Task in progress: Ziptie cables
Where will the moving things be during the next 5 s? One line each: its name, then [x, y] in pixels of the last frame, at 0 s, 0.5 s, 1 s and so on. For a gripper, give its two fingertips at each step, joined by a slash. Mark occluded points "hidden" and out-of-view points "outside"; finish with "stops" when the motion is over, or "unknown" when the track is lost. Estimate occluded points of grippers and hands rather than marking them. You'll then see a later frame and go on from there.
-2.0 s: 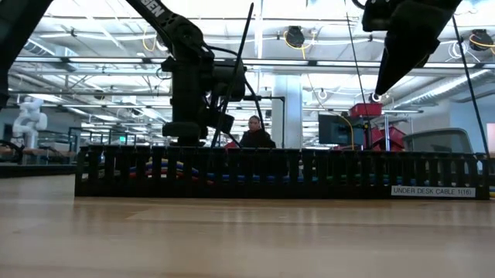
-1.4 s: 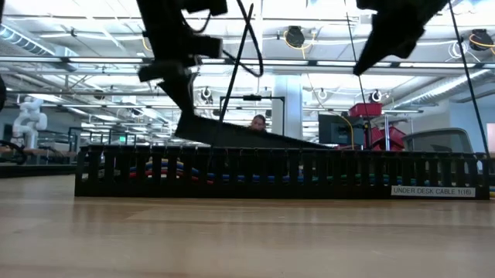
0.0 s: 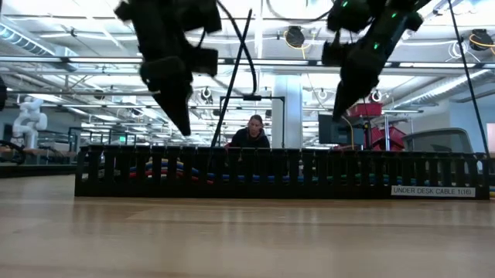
long black cable duct cover: hidden hidden hidden hidden [241, 154] [250, 152] [265, 148] [279, 144] [294, 130] [302, 120] hidden
robot's left gripper: [187, 133]/[187, 133] [189, 149]/[190, 145] [180, 189]/[183, 188] [176, 192]/[176, 192] [163, 152]/[163, 152] [167, 133]/[167, 133] [169, 128]/[169, 128] [186, 108]/[186, 108] [184, 51]/[184, 51] [179, 70]/[180, 68] [176, 85]/[178, 83]
robot's right gripper: [334, 119]/[334, 122] [350, 82]/[351, 88] [356, 88]/[355, 93] [352, 82]/[353, 88] [355, 80]/[355, 88] [347, 125]/[345, 132] [333, 158]/[332, 164] [340, 160]/[340, 160] [381, 113]/[381, 113] [380, 128]/[380, 127] [405, 154]/[399, 147]

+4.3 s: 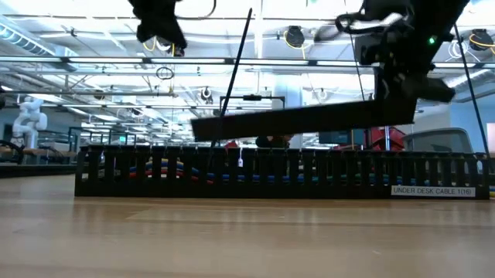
long black cable duct cover: [302, 120] hidden hidden hidden hidden hidden hidden hidden [276, 150] stops
robot's left gripper: [187, 45]/[187, 45] [175, 85]/[177, 83] [182, 82]/[184, 79] [182, 83]/[183, 80] [180, 149]/[182, 146] [205, 192]/[208, 191] [188, 207]/[188, 207] [198, 141]/[198, 141] [195, 132]/[195, 132] [204, 121]/[204, 121] [202, 122]/[202, 122]
robot's right gripper: [378, 112]/[378, 112] [389, 143]/[389, 142] [409, 158]/[397, 147] [389, 148]/[383, 146] [374, 145]/[371, 144] [372, 127]/[370, 127] [373, 115]/[372, 115] [370, 100]/[369, 104] [379, 114]/[376, 122] [361, 151]/[358, 154] [364, 145]/[361, 146]

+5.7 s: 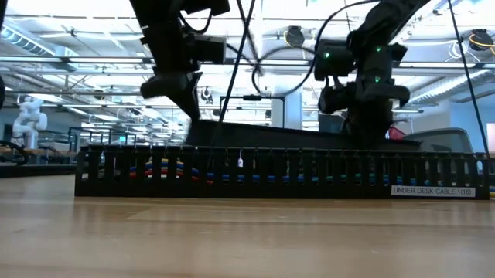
long black cable duct cover: [300, 143] [309, 139] [319, 151] [313, 138] [302, 126] [289, 99] [281, 98] [289, 100] [303, 102] [302, 99] [289, 85]
robot's left gripper: [197, 118]/[197, 118] [210, 65]/[210, 65] [220, 94]/[220, 94] [209, 83]/[214, 71] [198, 99]/[208, 73] [179, 111]/[187, 87] [173, 87]/[182, 56] [170, 101]/[176, 72] [206, 108]/[214, 98] [148, 85]/[148, 82] [175, 62]/[174, 56]
robot's right gripper: [362, 164]/[362, 164] [355, 147]/[355, 147] [377, 158]/[377, 158] [367, 136]/[367, 136] [351, 128]/[351, 128] [340, 111]/[340, 111] [330, 112]/[330, 112] [337, 113]/[337, 113] [359, 121]/[359, 121] [359, 121]/[359, 121] [343, 124]/[343, 124]

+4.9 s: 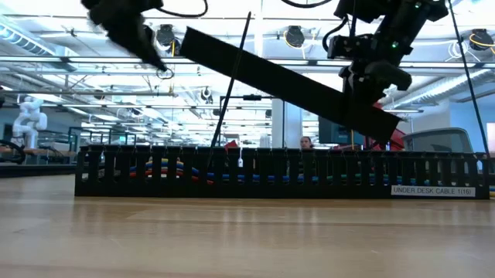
long black cable duct cover: [290, 85] [286, 84] [280, 75] [279, 74] [279, 75] [276, 81] [271, 97] [265, 114] [266, 124] [276, 127] [286, 124]
robot's left gripper: [163, 73]/[156, 71] [180, 44]/[175, 28] [192, 36]/[190, 22] [195, 37]/[193, 27] [199, 41]/[199, 40] [196, 45]/[196, 45] [178, 76]/[178, 76] [172, 96]/[171, 96] [185, 98]/[185, 98] [207, 102]/[207, 102] [221, 96]/[221, 96]
robot's right gripper: [341, 122]/[341, 122] [343, 124]/[343, 124] [339, 117]/[339, 117] [338, 117]/[338, 117] [339, 117]/[339, 117] [337, 115]/[334, 114] [307, 41]/[306, 49] [317, 83]/[318, 95] [246, 81]/[249, 93] [232, 88]/[232, 96] [234, 84]/[231, 98]

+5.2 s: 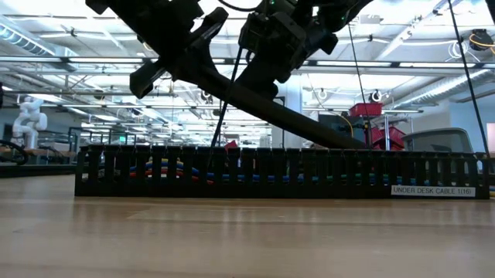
robot's left gripper: [223, 94]/[223, 94] [223, 94]/[223, 94] [225, 92]/[225, 92] [225, 92]/[225, 92] [226, 91]/[226, 91] [227, 90]/[226, 91] [228, 89]/[226, 91] [230, 86]/[228, 88] stops
robot's right gripper: [236, 84]/[232, 100] [235, 74]/[230, 95] [232, 83]/[230, 102] [237, 89]/[232, 103] [236, 99]/[233, 113] stops

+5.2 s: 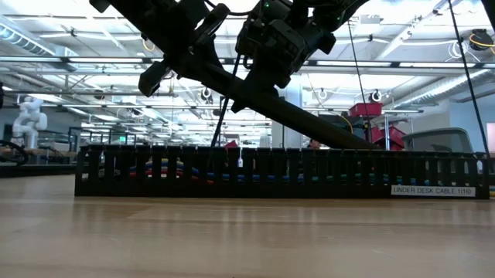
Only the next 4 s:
long black cable duct cover: [295, 118] [295, 118] [300, 121] [322, 126] [345, 128] [348, 121] [341, 110] [346, 91] [370, 60]
robot's left gripper: [231, 84]/[229, 86] [226, 83]/[219, 90] [227, 83]/[207, 100] [220, 89]/[199, 105] [225, 86]/[204, 103] [230, 79]/[209, 96] [212, 94]/[204, 92] [187, 57]/[182, 34] [136, 102]/[132, 88]
robot's right gripper: [235, 96]/[233, 110] [234, 96]/[231, 110] [233, 97]/[232, 111] [253, 111]/[249, 124] [280, 114]/[272, 130] [281, 114]/[274, 131] [281, 113]/[273, 130] [289, 77]/[276, 93] [328, 53]/[309, 77]

